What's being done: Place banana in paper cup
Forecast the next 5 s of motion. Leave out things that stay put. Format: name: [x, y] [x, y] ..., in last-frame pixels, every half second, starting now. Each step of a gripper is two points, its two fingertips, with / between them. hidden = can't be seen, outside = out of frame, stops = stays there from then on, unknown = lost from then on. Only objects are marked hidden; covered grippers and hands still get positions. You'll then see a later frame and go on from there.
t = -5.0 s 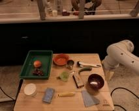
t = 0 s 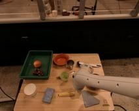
yellow banana: [66, 94] [66, 94] [66, 94] [66, 93] [65, 93] [65, 93] [65, 92] [65, 92] [65, 92] stops
robot's right gripper: [76, 99]/[72, 82] [75, 100]/[72, 84] [75, 101]/[72, 85] [75, 102]/[72, 86] [75, 102]/[72, 87] [75, 101]/[72, 88] [75, 100]/[73, 90] [74, 95]/[74, 94] [74, 94]/[74, 92] [73, 92]/[73, 90] [73, 95]/[70, 85]

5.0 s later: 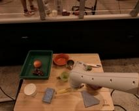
robot's right gripper: [73, 95]/[70, 85] [72, 97]/[67, 82] [71, 97]/[66, 81] [70, 99]/[65, 83] [70, 100]/[65, 85] [70, 100]/[65, 85] [70, 101]/[65, 86] [69, 97]/[67, 90] [68, 92]/[68, 91] [68, 91]/[67, 88] [67, 92]/[65, 85]

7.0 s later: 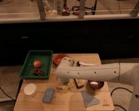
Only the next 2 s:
robot's right gripper: [65, 94]/[59, 79] [65, 95]/[60, 79] [63, 95]/[57, 79] [61, 97]/[53, 82] [60, 97]/[52, 83]

